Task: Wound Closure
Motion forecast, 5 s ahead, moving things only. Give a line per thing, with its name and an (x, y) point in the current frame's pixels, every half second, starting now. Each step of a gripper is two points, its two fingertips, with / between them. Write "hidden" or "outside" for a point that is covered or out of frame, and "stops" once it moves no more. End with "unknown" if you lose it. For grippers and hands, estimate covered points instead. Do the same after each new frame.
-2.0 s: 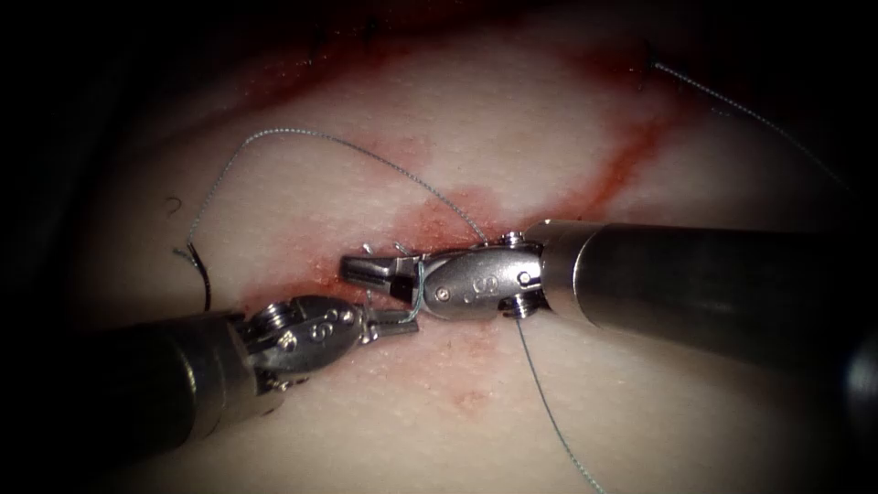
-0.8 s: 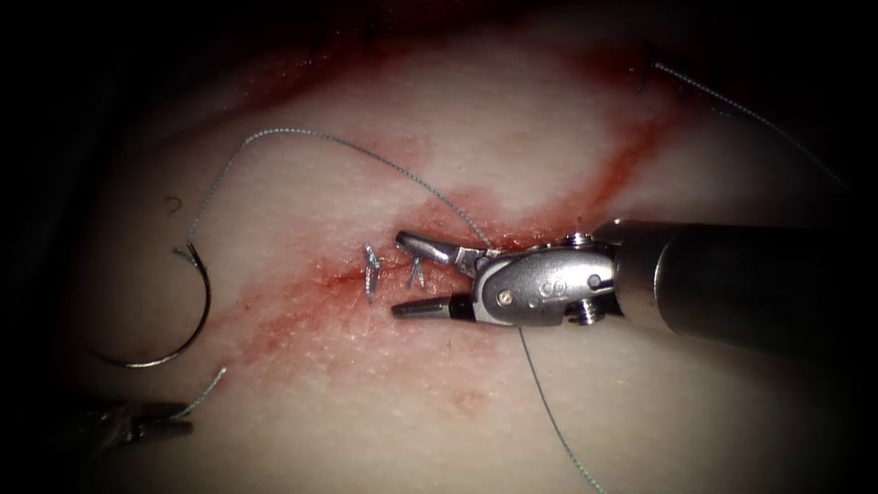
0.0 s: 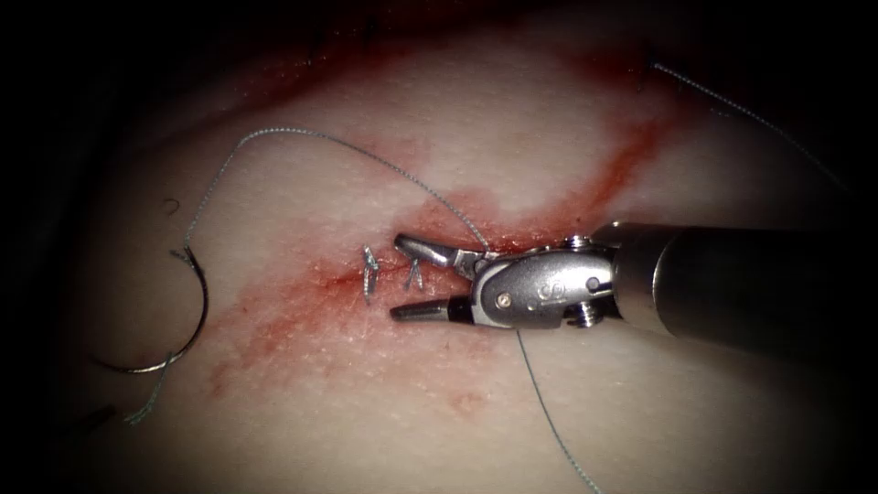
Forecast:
curved suture needle: (184, 329) (184, 329) (184, 329) (184, 329) (208, 312) (269, 269) (329, 225) (291, 221) (261, 245) (159, 232) (259, 186)
long teal suture thread: (453, 206) (453, 206) (453, 206) (453, 206) (461, 205) (481, 202) (501, 200) (464, 196) (455, 207) (428, 247) (463, 261)
small knotted thread scrap: (185, 255) (185, 255) (185, 255) (185, 255) (209, 241) (269, 206) (328, 170) hidden (265, 198) (267, 199) hidden
left gripper: (115, 409)/(110, 456) outside outside (126, 319)/(125, 377) (165, 332)/(162, 367) (232, 308)/(231, 333) (298, 283)/(300, 299) (272, 282)/(276, 297) (240, 308)/(240, 320) (136, 296)/(136, 307) (235, 255)/(237, 268)
right gripper: (397, 240)/(391, 314) (394, 240)/(390, 316) (394, 241)/(388, 316) (394, 242)/(388, 317) (403, 233)/(394, 310) (425, 211)/(413, 293) (447, 190)/(431, 275) (450, 183)/(432, 266) (449, 185)/(429, 267) (448, 186)/(427, 269) (501, 147)/(480, 236)

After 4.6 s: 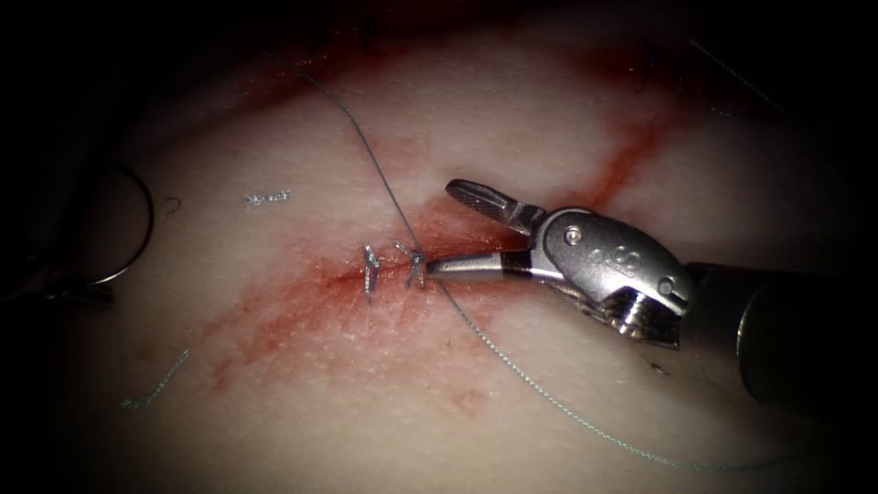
curved suture needle: (134, 228) (290, 176) (437, 138) (528, 154) (542, 164) (553, 173) (556, 182) (569, 193) (579, 178) (579, 195) hidden
long teal suture thread: (421, 257) (474, 263) (518, 268) (528, 271) (528, 273) (528, 274) (529, 274) (530, 274) (531, 268) (526, 268) (560, 270)
left gripper: (111, 291)/(111, 302) (266, 246)/(268, 260) (410, 212)/(415, 228) (493, 221)/(499, 236) (497, 226)/(505, 241) (499, 230)/(507, 246) (498, 228)/(500, 250) (466, 181)/(480, 279) (438, 166)/(487, 294) (487, 177)/(523, 288) (485, 211)/(514, 319)
right gripper: (447, 187)/(427, 269) (515, 137)/(494, 228) (574, 102)/(551, 194) (592, 119)/(562, 187) (582, 115)/(539, 175) (571, 114)/(522, 163) (559, 122)/(530, 148) (562, 129)/(547, 141) (560, 97)/(553, 119) (553, 117)/(550, 143) outside

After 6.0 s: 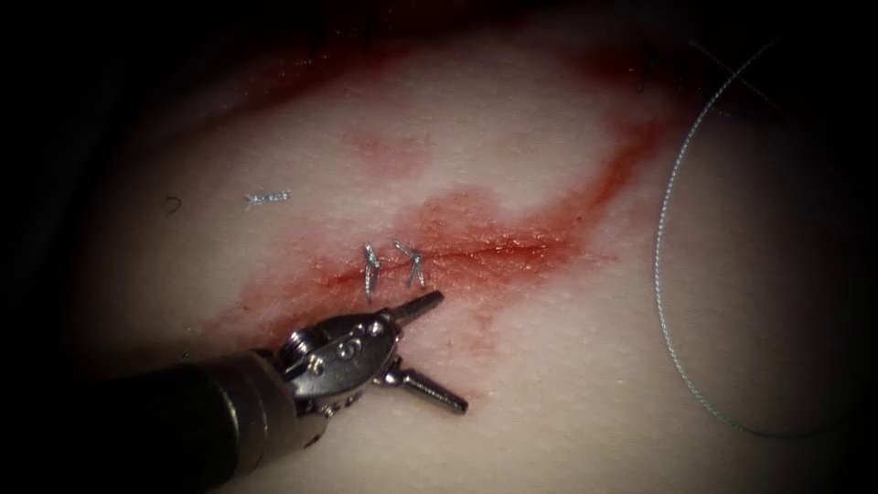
curved suture needle: hidden (615, 107) (581, 137) (512, 172) (494, 169) (469, 189) (466, 200) (465, 209) (463, 218) (460, 237) (453, 253)
long teal suture thread: (657, 276) (620, 285) (600, 275) (591, 258) (589, 254) stops
left gripper: (442, 295)/(465, 408) (436, 307)/(457, 419) (444, 327)/(458, 396) (462, 316)/(469, 336) (468, 312)/(477, 343) (471, 320)/(480, 353) (471, 322)/(480, 357) (471, 324)/(480, 359) (472, 325)/(480, 361) (467, 320)/(476, 355) (464, 317)/(474, 352)
right gripper: outside (619, 45)/(608, 66) (571, 85)/(565, 107) (491, 125)/(488, 148) (476, 126)/(473, 151) (440, 147)/(439, 170) (438, 159)/(436, 180) (434, 166)/(434, 186) (431, 173)/(431, 192) (426, 196)/(426, 215) (419, 216)/(418, 236)

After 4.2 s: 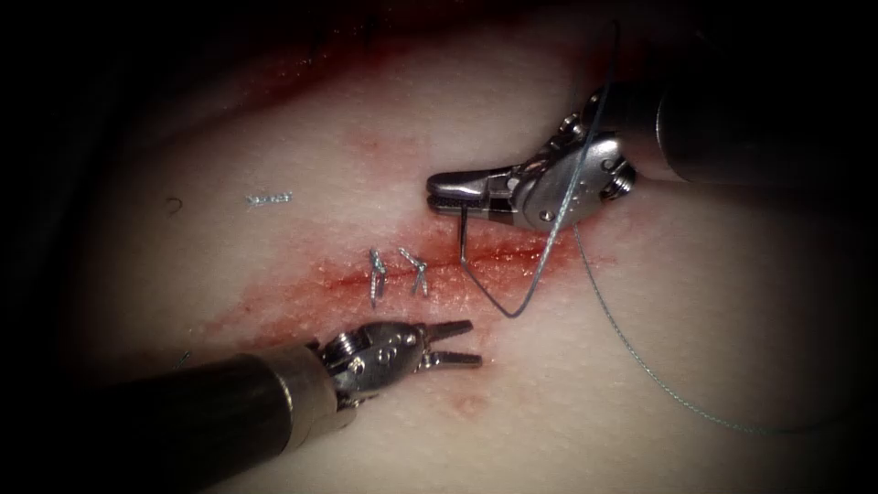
curved suture needle: (461, 228) (458, 243) (452, 255) (453, 248) (454, 240) (449, 227) (444, 214) (441, 213) (443, 231) (449, 263) (457, 284)
long teal suture thread: (584, 258) (584, 257) (581, 253) (578, 249) (575, 244) (573, 239) (570, 233) (569, 231) (568, 233) (567, 238) (569, 243)
right gripper: (427, 182)/(428, 200) (424, 204)/(423, 224) (417, 218)/(416, 239) (417, 211)/(417, 231) (417, 203)/(418, 224) (407, 182)/(407, 204) (398, 162)/(396, 184) (389, 148)/(385, 167) (390, 165)/(386, 181) (405, 212)/(400, 226) (437, 237)/(434, 256)

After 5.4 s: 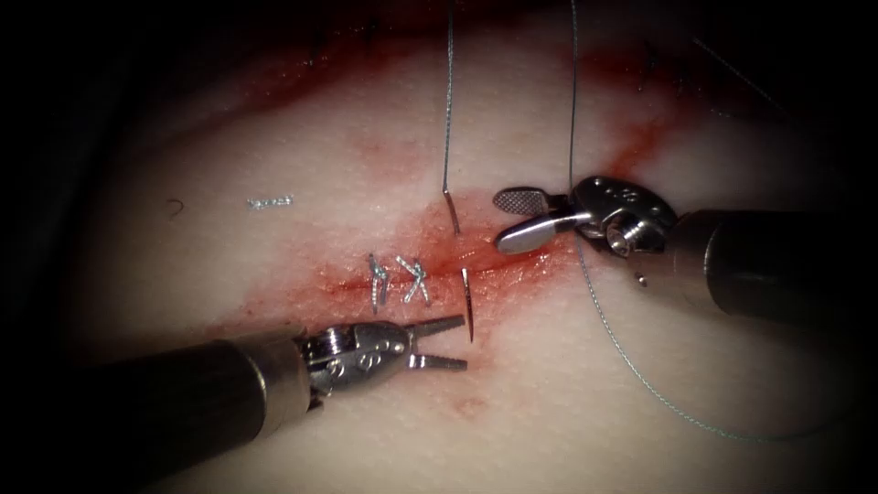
curved suture needle: (462, 266) (461, 259) (460, 252) (462, 259) (474, 318) (476, 326) (490, 236) (513, 213) (525, 226) stops
long teal suture thread: (578, 236) (575, 234) (573, 231) (573, 226) (582, 211) (589, 207) (597, 207) stops
left gripper: (464, 320)/(468, 365) (472, 306)/(476, 340) (480, 291)/(484, 315) (490, 291)/(494, 306) (505, 344)/(508, 360) (508, 350)/(511, 368) (528, 272)/(531, 294) (547, 262)/(550, 284) (555, 277)/(558, 301) (558, 281)/(559, 303) (545, 282)/(546, 308)
right gripper: (494, 200)/(497, 244) (495, 197)/(497, 243) (497, 194)/(497, 242) (500, 189)/(500, 240) (512, 173)/(515, 232) (519, 183)/(523, 242) (541, 179)/(545, 215) (536, 181)/(547, 202) (513, 189)/(527, 206) (504, 210)/(520, 223) (498, 212)/(512, 224)

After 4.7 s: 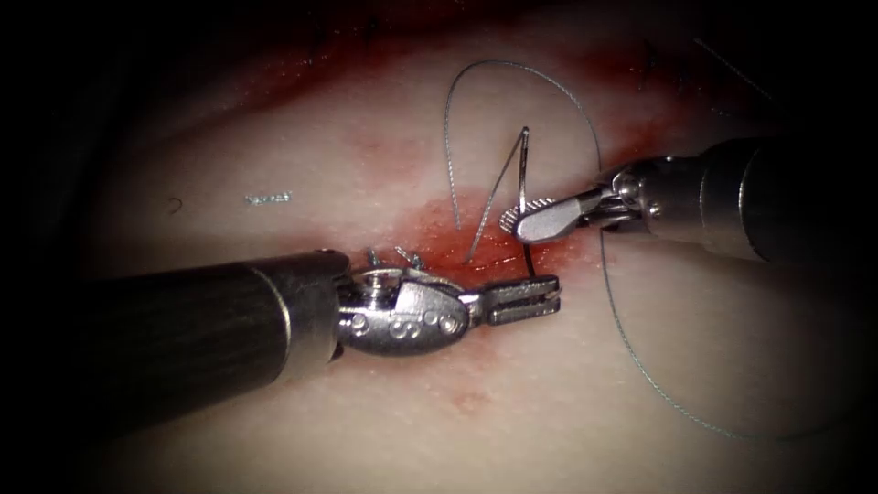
curved suture needle: (528, 231) (524, 229) (520, 227) (516, 225) (502, 254) (495, 261) (486, 262) (474, 229) (462, 196) (455, 210) (449, 232)
long teal suture thread: (601, 207) (601, 207) (601, 207) (601, 207) (601, 207) (601, 207) (597, 207) (594, 213) (591, 220) (590, 221) (589, 228)
left gripper: (558, 283)/(560, 305) (535, 282)/(537, 311) (513, 282)/(515, 317) (490, 281)/(492, 322) (464, 283)/(465, 292) (464, 266)/(464, 276) (454, 257)/(454, 265) (448, 263)/(446, 272) (442, 270)/(438, 280) (444, 266)/(439, 275) (436, 268)/(432, 276)
right gripper: (501, 220)/(517, 231) (496, 207)/(508, 219) (491, 195)/(499, 208) (486, 182)/(490, 196) (473, 196)/(479, 214) (468, 200)/(472, 220) (462, 202)/(464, 225) (453, 175)/(453, 197) (443, 148)/(442, 169) (437, 161)/(434, 182) (436, 185)/(432, 206)

